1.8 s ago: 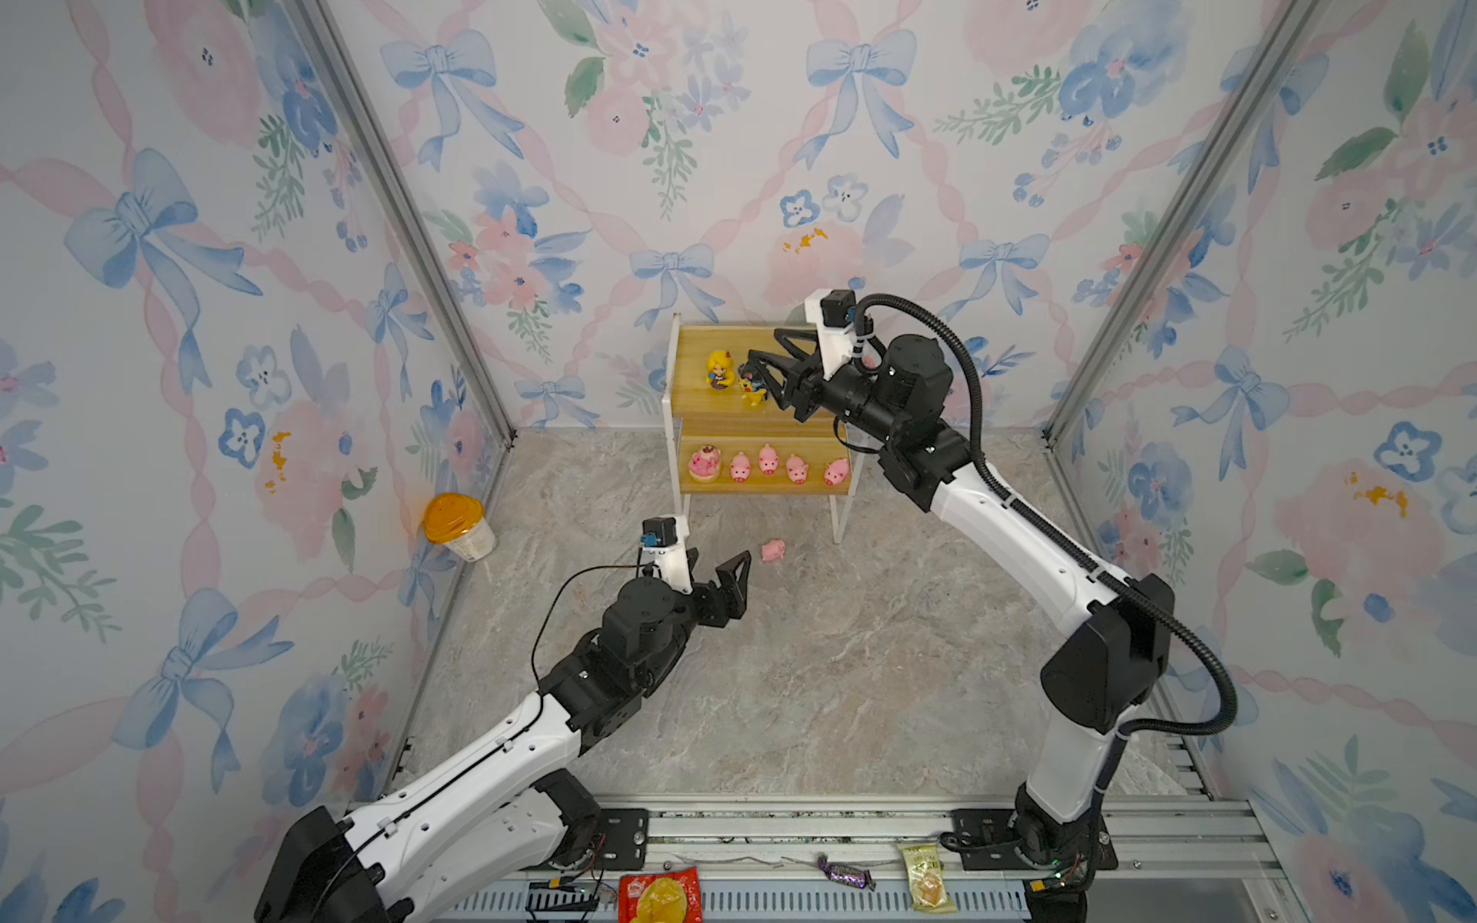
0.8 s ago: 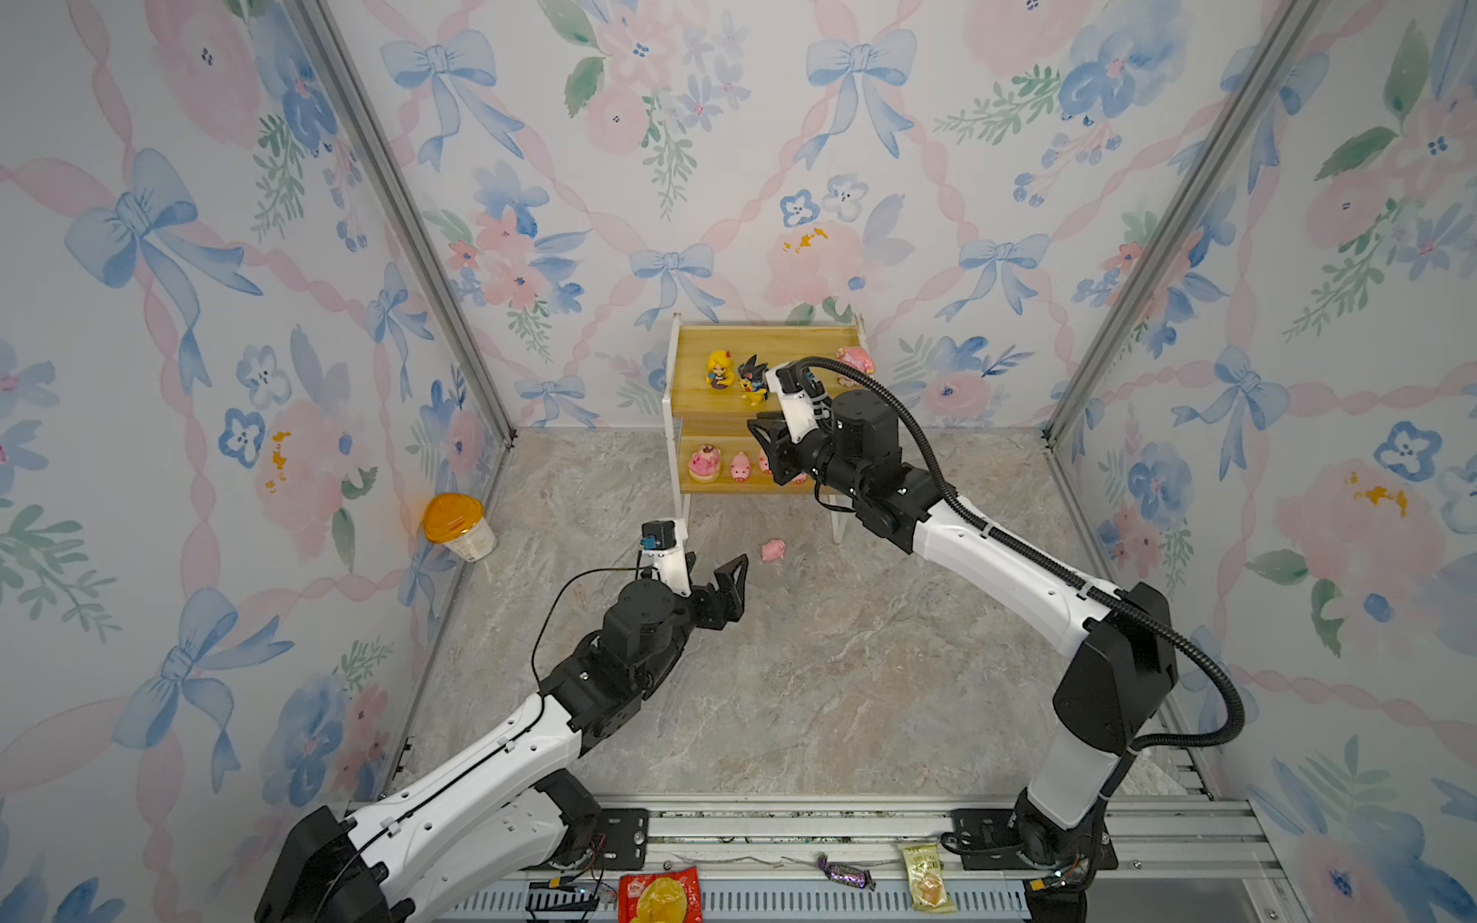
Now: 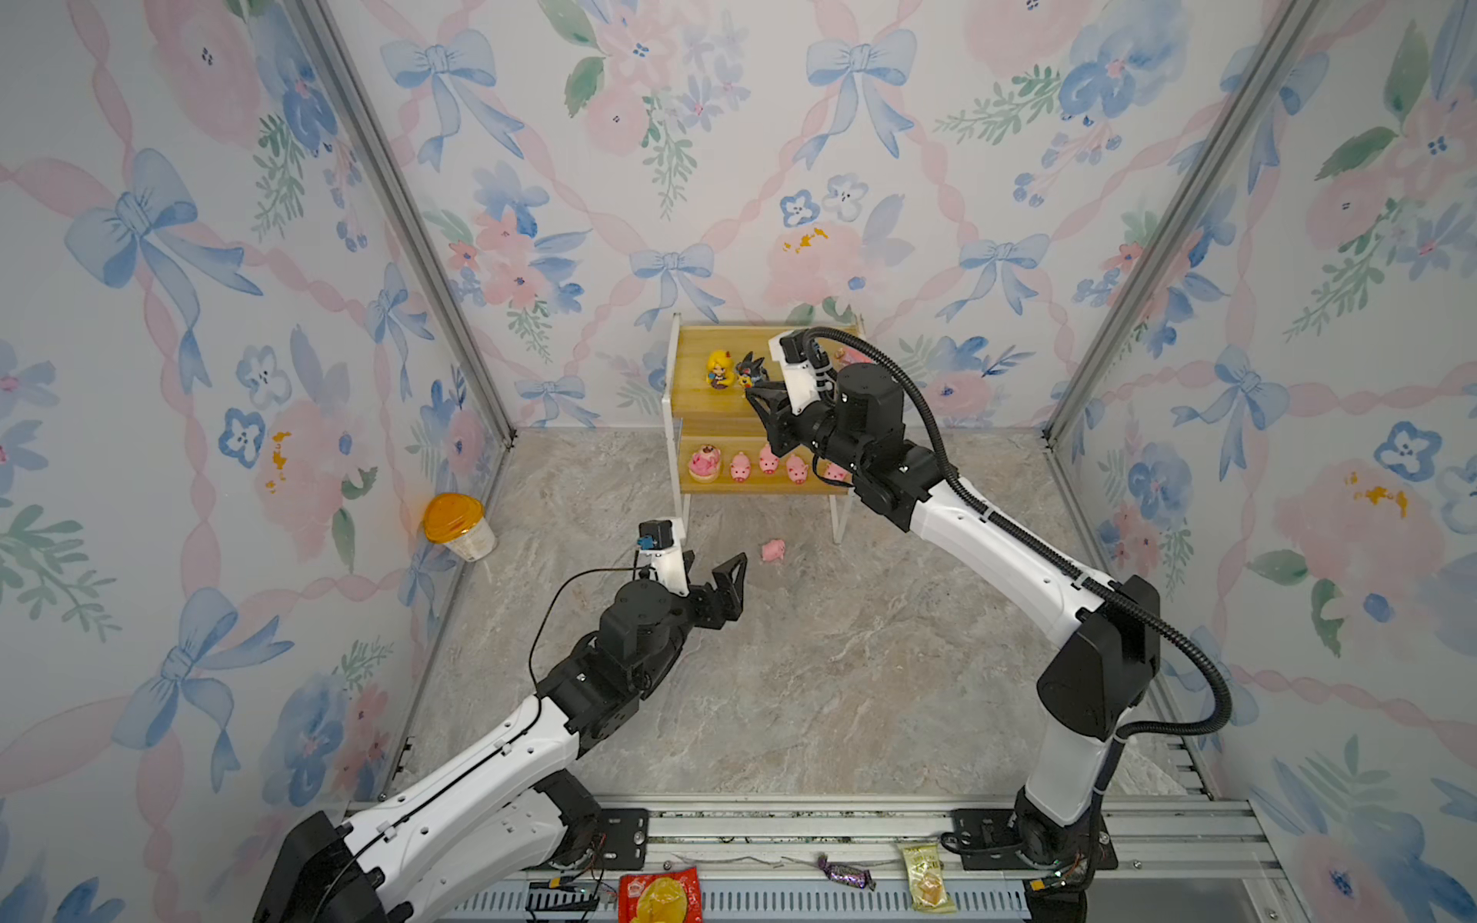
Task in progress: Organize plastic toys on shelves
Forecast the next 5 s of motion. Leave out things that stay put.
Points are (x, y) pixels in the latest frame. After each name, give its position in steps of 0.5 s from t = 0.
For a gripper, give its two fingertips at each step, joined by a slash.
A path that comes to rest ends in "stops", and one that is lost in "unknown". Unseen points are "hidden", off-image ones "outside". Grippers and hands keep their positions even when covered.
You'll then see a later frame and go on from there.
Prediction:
robot's left gripper: (695, 555)/(744, 558) (695, 555)/(744, 558) (693, 554)/(742, 557) (697, 560)/(745, 562) (742, 558)/(789, 562) (752, 554)/(796, 559) (757, 550)/(797, 554) (769, 548)/(785, 549) (781, 598)/(797, 602) (789, 631)/(815, 637) (780, 621)/(807, 627)
robot's right gripper: (747, 391)/(757, 385) (754, 392)/(764, 386) (754, 384)/(765, 378) (798, 417)/(810, 410) (880, 534)/(908, 525) (880, 558)/(911, 550) stops

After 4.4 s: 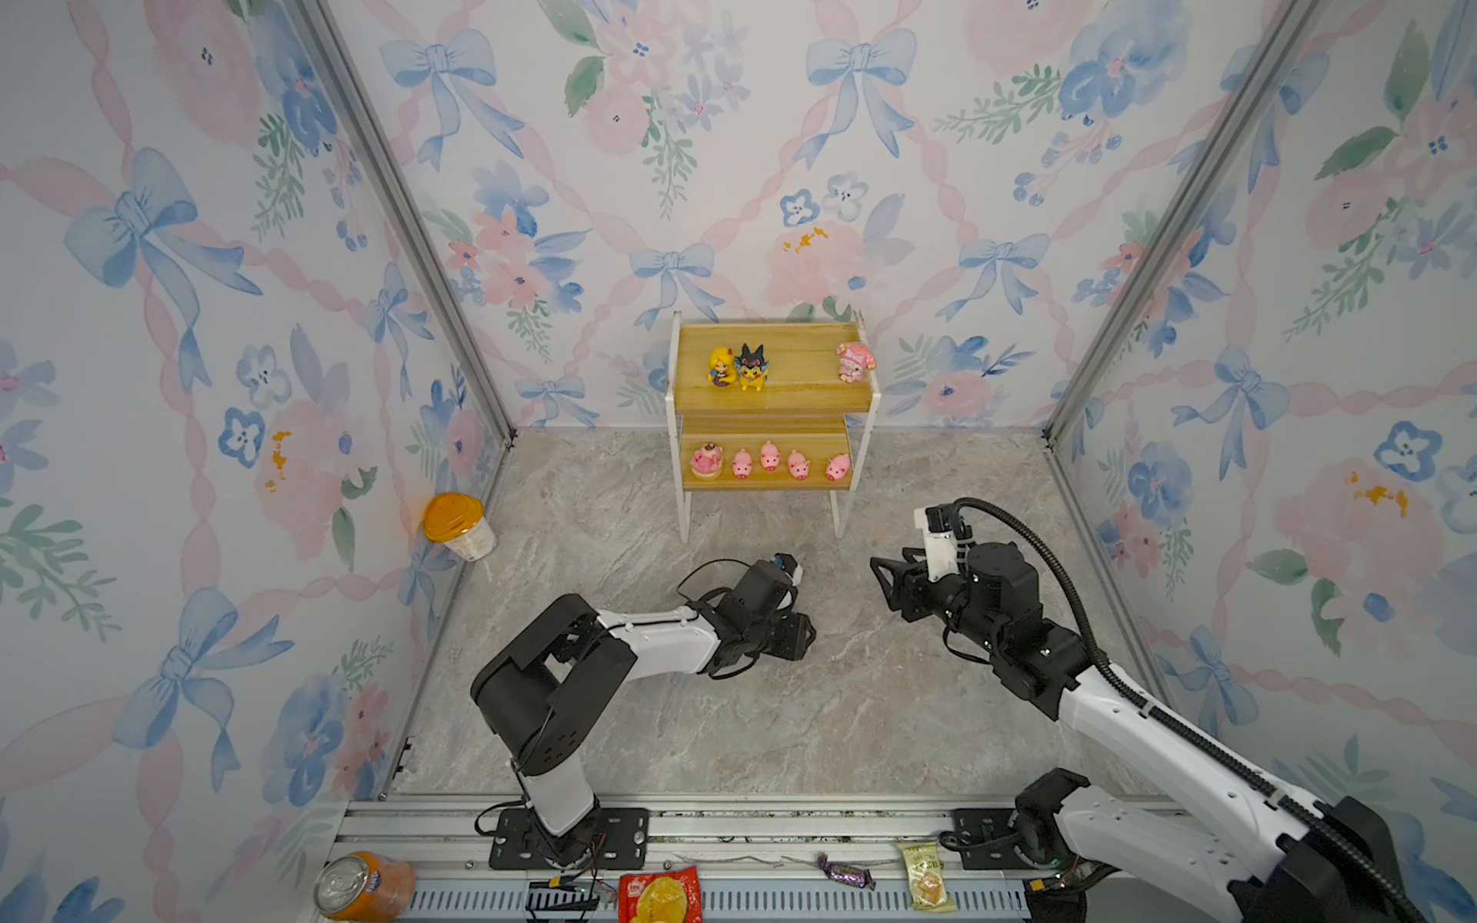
robot's left gripper: (790, 632)/(813, 637) (783, 624)/(810, 630) (771, 612)/(798, 619) (777, 633)/(802, 643) (777, 635)/(801, 647) (771, 622)/(793, 631) (777, 631)/(804, 645) (769, 631)/(794, 643) (773, 599)/(798, 609) (775, 595)/(801, 603) (733, 592)/(763, 594)
robot's right gripper: (872, 561)/(903, 552) (871, 562)/(902, 552) (871, 562)/(902, 553) (870, 564)/(901, 554) (870, 564)/(900, 554) (869, 566)/(899, 556) (861, 580)/(891, 569) (862, 579)/(892, 568) (859, 582)/(888, 571) (857, 585)/(887, 573) (799, 636)/(827, 616)

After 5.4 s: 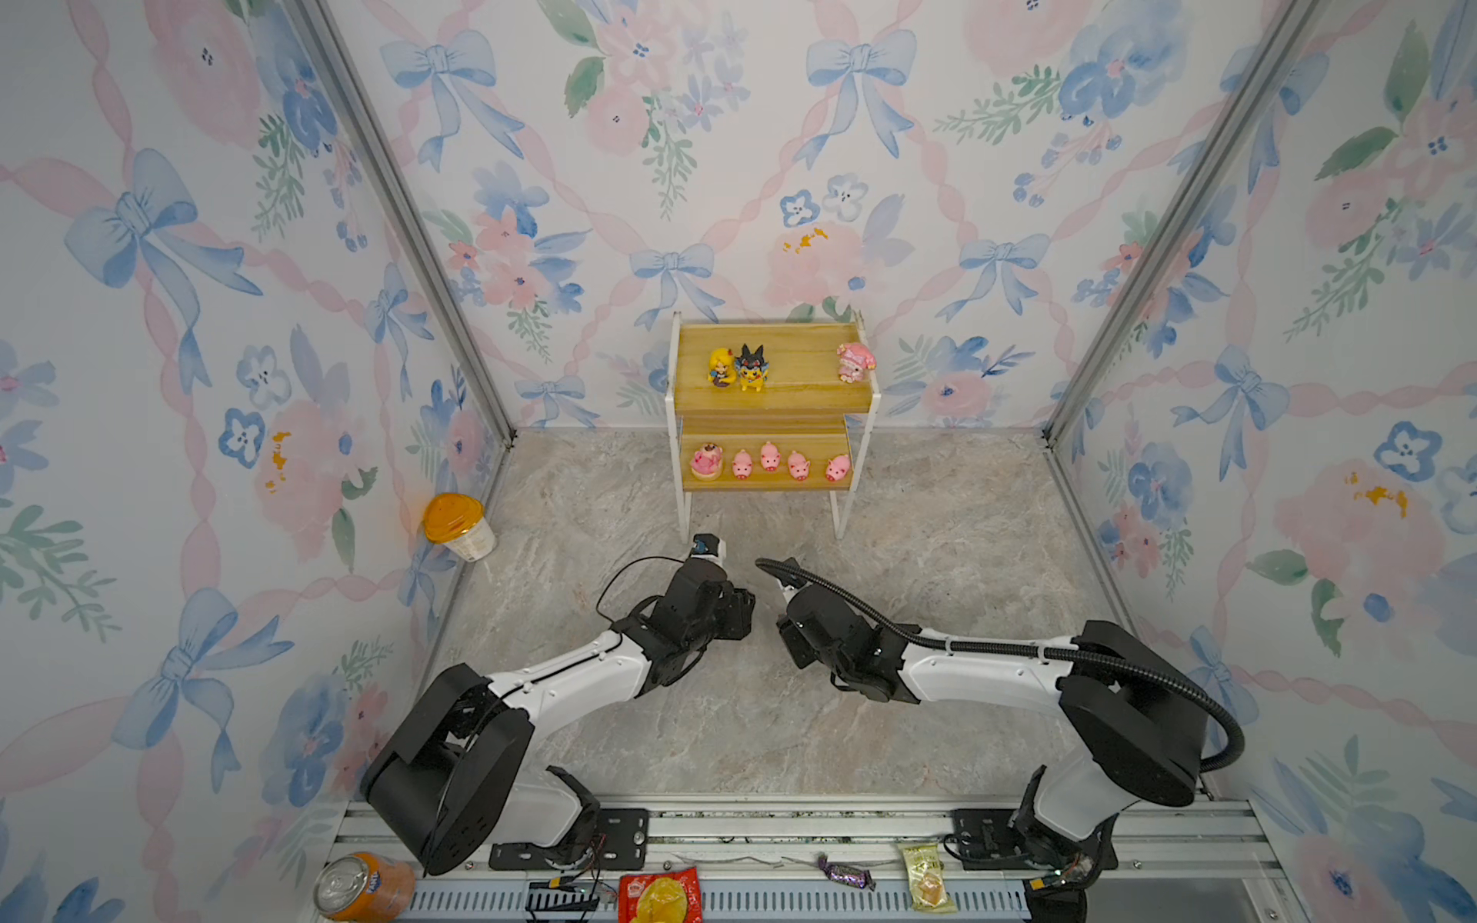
small pink pig toy: hidden hidden hidden (805, 619) (810, 619) (810, 615) (808, 614) (808, 583) (809, 513) (811, 423) (797, 400)
robot's right gripper: (780, 618)/(805, 602) (779, 621)/(798, 608) (790, 617)/(798, 613) (812, 616)/(824, 611) (807, 601)/(834, 595) (795, 618)/(827, 612) (798, 628)/(826, 624) (804, 616)/(817, 613) (818, 520)/(831, 516) (813, 435)/(827, 430) (800, 414)/(814, 409)

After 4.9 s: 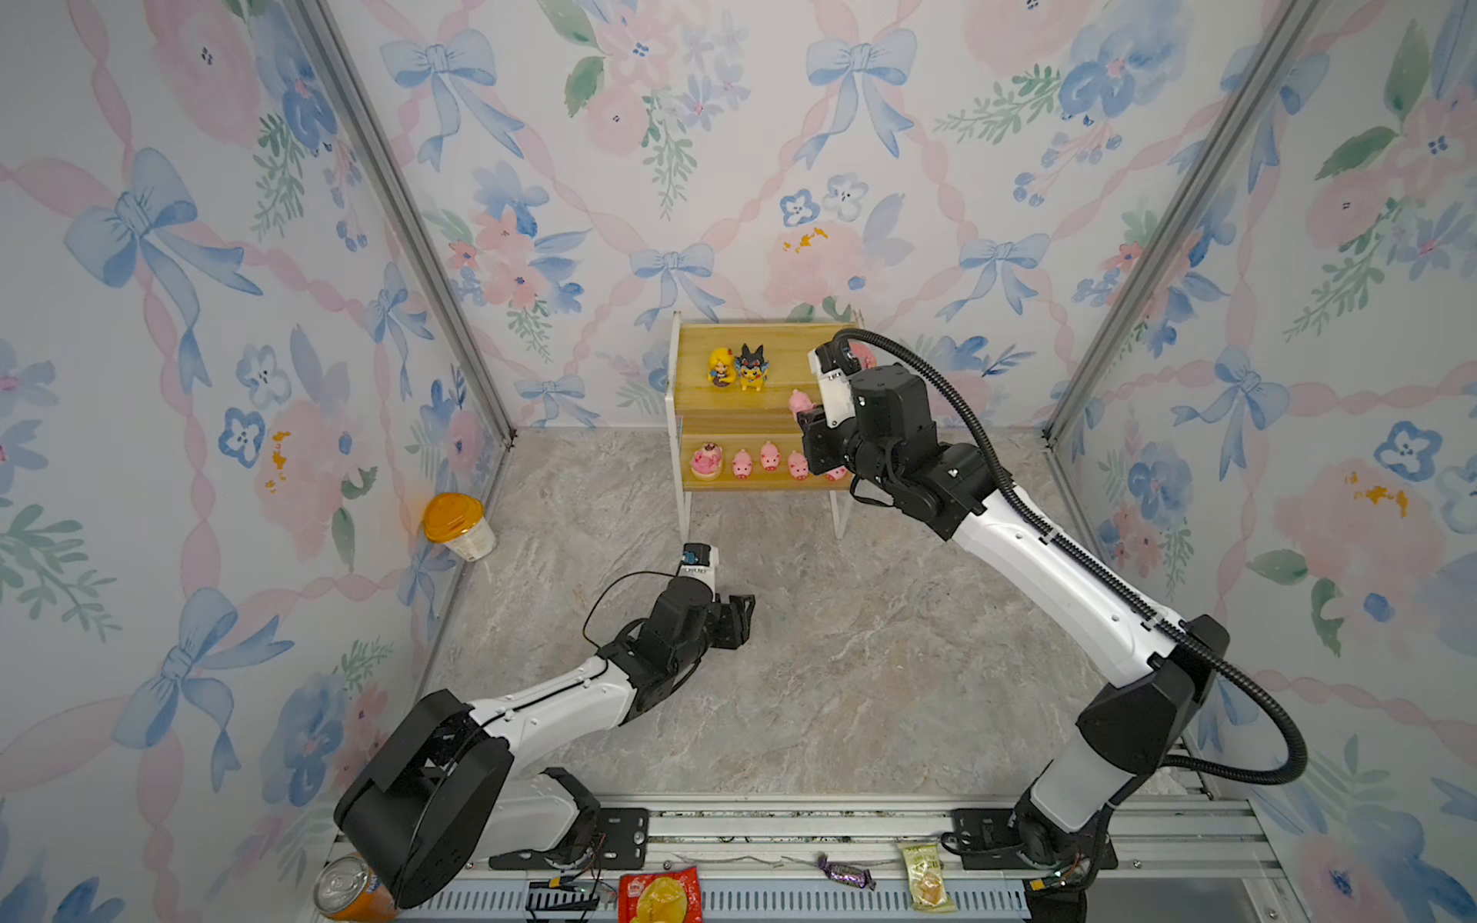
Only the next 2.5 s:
robot's left gripper: (720, 599)/(753, 601) (726, 602)/(758, 605) (726, 604)/(758, 606) (720, 601)/(757, 602) (680, 560)/(737, 558) (540, 577)/(597, 556)
robot's right gripper: (801, 415)/(816, 410) (788, 398)/(804, 392) (792, 389)/(813, 383) (780, 388)/(823, 377) (876, 446)/(943, 430) (955, 577)/(1014, 579)

